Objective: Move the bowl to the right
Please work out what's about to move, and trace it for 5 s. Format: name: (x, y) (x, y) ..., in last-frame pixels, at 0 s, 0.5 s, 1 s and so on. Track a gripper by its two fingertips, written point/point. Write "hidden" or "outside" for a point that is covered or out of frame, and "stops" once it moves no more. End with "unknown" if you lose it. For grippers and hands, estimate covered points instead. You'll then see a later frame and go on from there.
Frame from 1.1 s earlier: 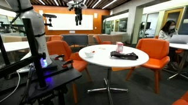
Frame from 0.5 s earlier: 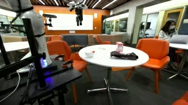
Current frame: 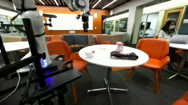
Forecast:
white bowl with red utensil: (89, 54) (89, 54) (89, 54) (89, 54) (91, 53) (93, 53) (95, 54) (98, 55) (100, 56) stops
gripper: (87, 32)/(85, 32) (89, 43)/(87, 43) (90, 49)/(89, 49) (90, 52)/(89, 52) (90, 51)/(90, 51) (94, 51)/(94, 51) (97, 51)/(97, 51) (98, 52)/(99, 53) (101, 53)/(101, 53) (100, 54)/(100, 54) (99, 53)/(99, 53)

